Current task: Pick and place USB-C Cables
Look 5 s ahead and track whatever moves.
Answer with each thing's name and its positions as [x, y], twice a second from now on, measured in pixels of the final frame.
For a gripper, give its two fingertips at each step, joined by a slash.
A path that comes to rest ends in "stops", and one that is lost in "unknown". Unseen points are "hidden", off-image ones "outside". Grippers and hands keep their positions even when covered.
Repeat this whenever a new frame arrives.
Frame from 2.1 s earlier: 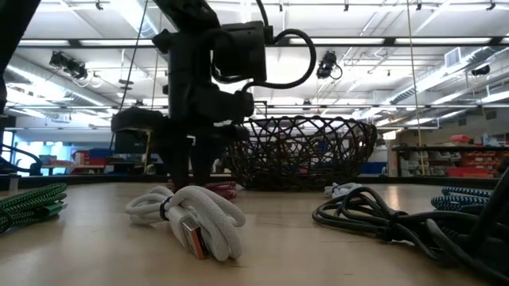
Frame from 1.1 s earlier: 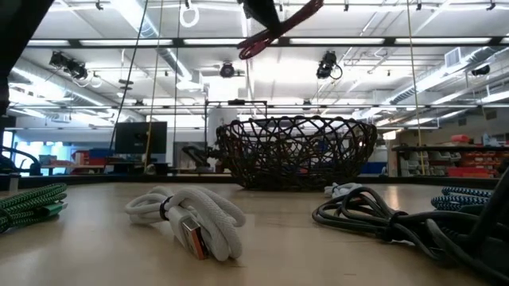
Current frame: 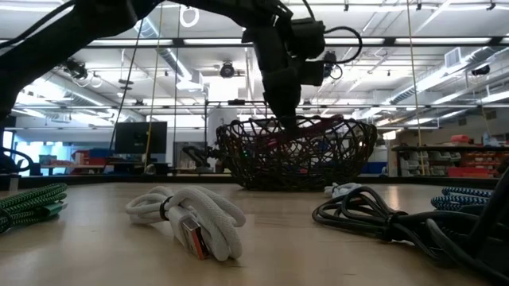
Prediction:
red coiled cable: [301, 133] [306, 171] stops
robot's left gripper: [294, 136]/[294, 136] [292, 136]/[292, 134] [251, 85]/[256, 79] outside outside outside outside outside outside stops

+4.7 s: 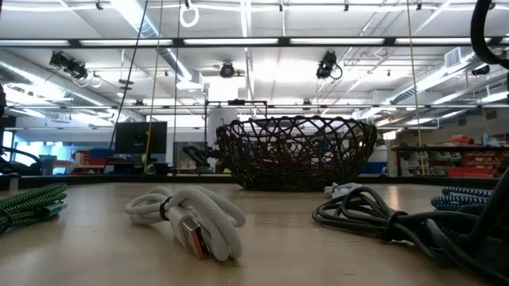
white coiled cable: hidden hidden [397, 45] [349, 34] [319, 67] [312, 101] [299, 115] [288, 130] [274, 165] stops
robot's left gripper: outside outside outside outside outside outside outside outside outside outside [202, 70]/[215, 61]
robot's right gripper: outside outside [475, 115]/[477, 117] [320, 16]/[320, 18] [294, 61]/[293, 63] [304, 110]/[303, 112] [293, 110]/[292, 111] [295, 111]/[289, 117] [328, 111]/[323, 119] [342, 71]/[344, 76] [368, 4]/[372, 11]

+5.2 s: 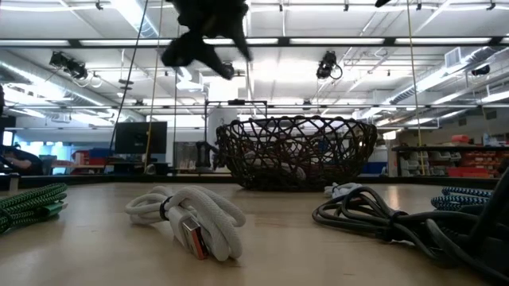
pale blue coiled cable: [344, 191] [344, 191] [344, 191] [344, 191] [344, 191] [344, 191] [344, 191] [344, 191] [344, 191] [344, 191] [339, 180]
robot's left gripper: [231, 76]/[248, 59] [225, 127]/[246, 106] [237, 132]/[255, 110] [254, 33]/[259, 9] [211, 3]/outside [199, 4]/outside [194, 13]/outside [191, 6]/outside stops
robot's right gripper: outside/[374, 7] [360, 13]/[362, 18] [352, 7]/[353, 16] outside [324, 15]/[333, 28] [317, 79]/[342, 85] [312, 119]/[342, 121] [319, 177]/[367, 180] [298, 173]/[341, 176] [304, 200]/[347, 204] [327, 201]/[332, 202]

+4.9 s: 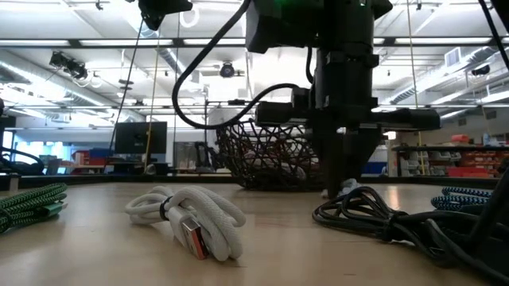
pale blue coiled cable: [342, 190] [326, 143] [310, 96] [302, 70] [324, 131] [316, 150] [313, 159] stops
robot's left gripper: [192, 6]/outside [192, 6]/outside [191, 9]/outside [192, 17]/outside [192, 24]/[192, 6] [189, 29]/[190, 11] [189, 29]/[190, 11] [189, 31]/[191, 13] [175, 37]/[176, 15] [150, 70]/[152, 50] [220, 43]/[222, 23]
robot's right gripper: [334, 205]/[340, 205] [224, 54]/[228, 57] [297, 38]/[298, 39] [305, 72]/[305, 74] [326, 130]/[325, 131] [310, 133]/[309, 135] [307, 131]/[304, 136] [278, 95]/[278, 101] [282, 45]/[285, 53] [293, 18]/[296, 29] [297, 26]/[299, 38]

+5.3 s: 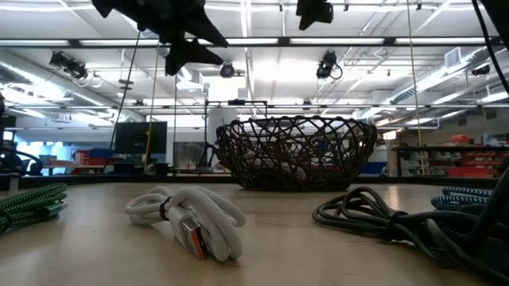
robot's left gripper: [223, 60]/[227, 45] [199, 9]/outside outside stops
robot's right gripper: [298, 16]/[300, 30] [322, 64]/[325, 72] [328, 99]/[331, 107] [341, 106]/[339, 114] [337, 107]/[333, 117] [334, 122]/[332, 133] [320, 118]/[319, 120] [300, 100]/[300, 101] [296, 109]/[296, 109] [315, 140]/[315, 140] [287, 122]/[287, 122]

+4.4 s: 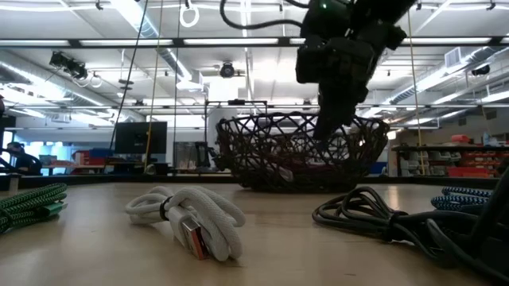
red coiled cable: [307, 172] [308, 172] [310, 172] [310, 172] [313, 172] [317, 172] [317, 172] [317, 172] [312, 172] [304, 171] [304, 171]
white coiled cable: [273, 167] [274, 167] [275, 167] [275, 167] [276, 167] [278, 168] [278, 168] [278, 168] [268, 168] [258, 168] [258, 168]
pale blue coiled cable: [321, 160] [323, 160] [325, 160] [325, 160] [326, 160] [328, 160] [328, 160] [328, 160] [318, 159] [308, 157] [308, 157]
dark woven basket: [303, 152] [306, 151] [308, 150] [309, 150] [310, 150] [312, 150] [312, 150] [312, 150] [301, 148] [289, 145] [289, 145]
robot's right gripper: [315, 137]/[315, 137] [285, 114]/[285, 114] [287, 107]/[287, 107] [322, 102]/[322, 102] [320, 137]/[320, 137] [314, 130]/[314, 130] [322, 127]/[322, 127] [324, 143]/[324, 143] [309, 147]/[309, 147] [294, 140]/[294, 140] [318, 150]/[318, 150]

